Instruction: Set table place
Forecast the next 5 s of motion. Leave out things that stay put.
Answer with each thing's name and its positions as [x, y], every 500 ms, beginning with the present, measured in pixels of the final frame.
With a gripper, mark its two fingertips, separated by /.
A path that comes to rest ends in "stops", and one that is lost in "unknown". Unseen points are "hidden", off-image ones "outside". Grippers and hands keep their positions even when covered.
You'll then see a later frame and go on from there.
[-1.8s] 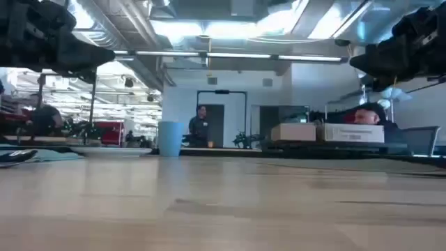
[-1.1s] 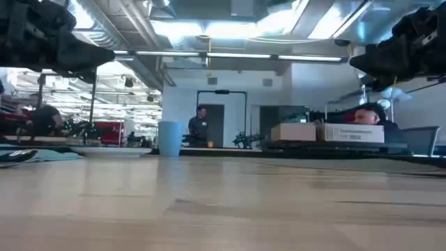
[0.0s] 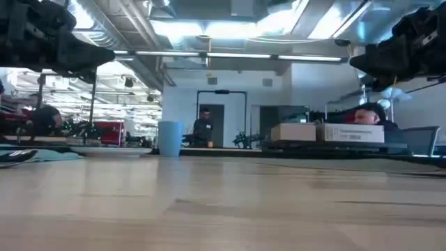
left gripper: [114, 56]/[113, 54] [114, 56]/[113, 54] [115, 56]/[114, 54] [117, 56]/[116, 53] [119, 54]/[118, 51] [119, 49]/[117, 46] [66, 81]/[67, 79] [12, 128]/[16, 126] [2, 155]/[7, 152] [10, 163]/[15, 161] [29, 164]/[34, 162]

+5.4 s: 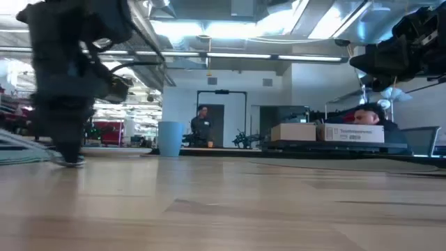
metal spoon with pale handle: [39, 150] [78, 151] [117, 153] [123, 162] [123, 162] [123, 162] [121, 162] [116, 162] [120, 161] [170, 143] [245, 117]
left gripper: [70, 164]/[75, 162] [110, 162]/[114, 160] [149, 160]/[153, 158] [187, 142]/[189, 139] [241, 66]/[240, 62] [180, 135]/[182, 133] [135, 146]/[135, 144] [133, 163]/[121, 161] [138, 165]/[127, 165] [181, 145]/[175, 145] [249, 116]/[242, 117]

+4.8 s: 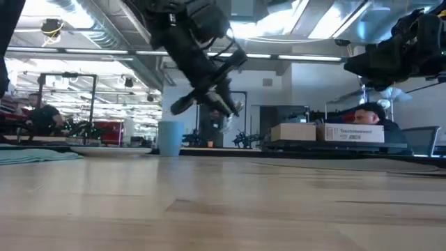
metal spoon with pale handle: [231, 117] [264, 122] [281, 135] [279, 143] [278, 149] [276, 155] [271, 158] [260, 159] [247, 159] [227, 159] [216, 159]
round grey placemat: [344, 165] [344, 165] [344, 165] [344, 165] [344, 165] [344, 165] [341, 165] [333, 165] [323, 165] [302, 165] [290, 165]
left gripper: [238, 116]/[229, 116] [267, 121]/[260, 123] [284, 133]/[277, 136] [281, 142]/[274, 144] [274, 149]/[269, 150] [267, 155]/[263, 157] [258, 160]/[255, 161] [245, 161]/[241, 162] [231, 163]/[227, 163] [215, 159]/[212, 159] [221, 129]/[218, 128]

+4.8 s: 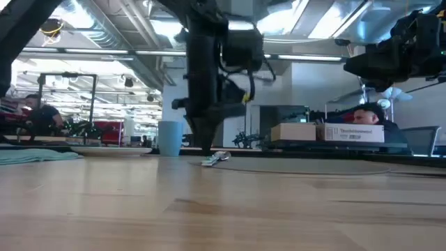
metal spoon with pale handle: [216, 159] [216, 159] [216, 159] [216, 159] [216, 159] [216, 159] [216, 159] [216, 159] [220, 159] [228, 157] [262, 133]
left gripper: [208, 153]/[205, 153] [240, 91]/[238, 90] [215, 100]/[214, 98] [189, 109]/[190, 106] [183, 115]/[184, 112] [181, 120]/[183, 118] [180, 124]/[182, 122] [180, 124]/[182, 122] [179, 125]/[181, 123] [177, 127]/[179, 124] [176, 128]/[179, 126]
right gripper: [344, 68]/[344, 66] [344, 68]/[344, 66] [332, 82]/[332, 78] [319, 95]/[319, 91] [288, 109]/[290, 108] [251, 124]/[257, 126] [218, 139]/[227, 143] [211, 148]/[226, 155] [214, 156]/[229, 157] [218, 159]/[225, 157] [247, 140]/[252, 138]

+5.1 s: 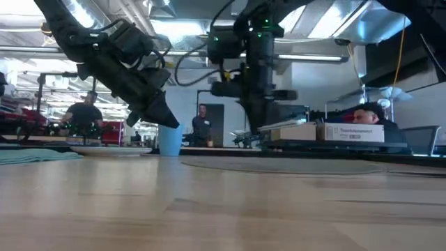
metal spoon with pale handle: [270, 128] [298, 112] [329, 130] [342, 146] [346, 155] [344, 155] [348, 160] stops
right gripper: [254, 135]/[259, 133] [286, 118]/[291, 115] [313, 135]/[318, 132] [327, 150]/[331, 148] [333, 159]/[337, 157] [331, 159]/[335, 157] [336, 163]/[340, 160] [337, 164]/[341, 161] [333, 164]/[347, 160] [331, 163]/[347, 158] [333, 157]/[347, 155]

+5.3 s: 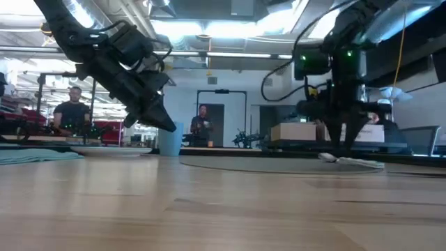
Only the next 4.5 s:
right gripper: [336, 150]/[347, 150] [343, 142]/[352, 141] [353, 141]/[360, 140] [367, 153]/[372, 151] [366, 160]/[371, 158] [359, 161]/[363, 159] [360, 159]/[365, 158] [377, 151]/[381, 150] [409, 125]/[413, 124] [438, 120]/[440, 118]

